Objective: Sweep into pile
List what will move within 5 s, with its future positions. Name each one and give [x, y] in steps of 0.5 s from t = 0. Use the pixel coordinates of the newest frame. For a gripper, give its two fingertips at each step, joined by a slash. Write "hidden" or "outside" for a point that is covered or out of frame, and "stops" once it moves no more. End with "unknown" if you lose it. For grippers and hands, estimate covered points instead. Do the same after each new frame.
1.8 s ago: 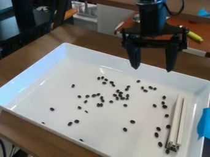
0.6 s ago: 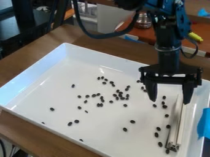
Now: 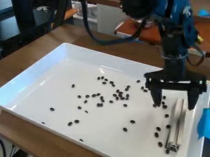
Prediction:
aluminum sweeper bar: [176, 123] [176, 123] [169, 121] [150, 117] [135, 112] [97, 99] [63, 88] [47, 78] [82, 80] [122, 105] [162, 130]
black beans: [118, 102] [118, 102] [117, 102] [114, 101] [111, 100] [93, 96] [78, 94] [69, 93] stops
black robot gripper: [158, 106]/[191, 110] [160, 112]/[189, 116] [156, 114]/[180, 118] [142, 112]/[160, 115] [130, 109]/[145, 112] [92, 96]/[105, 99] [59, 84]/[70, 88] [43, 73]/[56, 76] [78, 76]/[91, 78] [116, 102]/[131, 104] [154, 128]/[172, 129]

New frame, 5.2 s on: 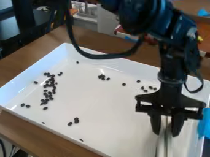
aluminum sweeper bar: [166, 138] [163, 139] [142, 132] [113, 122] [87, 110] [73, 99] [58, 87] [77, 90] [104, 106] [103, 120] [84, 112]
black beans: [69, 93] [68, 93] [68, 93] [67, 92] [67, 92] [64, 91] [61, 90] stops
black robot gripper: [157, 135]/[175, 137] [155, 135]/[172, 137] [135, 128]/[151, 132] [109, 118]/[123, 122] [85, 106]/[96, 110] [70, 94]/[82, 99] [54, 82]/[67, 87] [73, 86]/[86, 89] [99, 102]/[113, 105] [98, 117]/[112, 121] [80, 108]/[92, 111]

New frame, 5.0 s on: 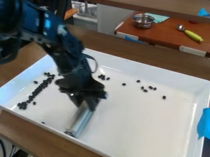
aluminum sweeper bar: [84, 112] [52, 99] [42, 89] [97, 78] [154, 96] [164, 98] [167, 100] [160, 95] [130, 84] [98, 74] [70, 71]
black beans: [60, 90] [59, 89] [58, 89] [58, 89] [58, 89] [58, 89] [58, 89] [59, 89] [57, 87] [52, 84] [46, 84]
black robot gripper: [80, 108]/[92, 111] [47, 94]/[60, 99] [38, 85]/[51, 88] [93, 76]/[106, 79] [148, 94]/[164, 99] [157, 98]/[173, 102] [160, 101]/[175, 104] [154, 95]/[168, 97] [125, 84]/[138, 85] [93, 74]/[105, 74] [64, 73]/[75, 70]

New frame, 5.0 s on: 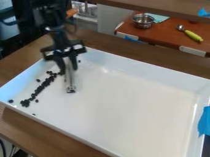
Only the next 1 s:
aluminum sweeper bar: [70, 71] [51, 80] [43, 82]
black beans: [46, 84] [37, 90] [32, 93]
white rectangular tray: [115, 103] [111, 107] [109, 110]
black robot gripper: [64, 73]/[75, 70] [45, 84]/[58, 80] [37, 86]/[51, 81]

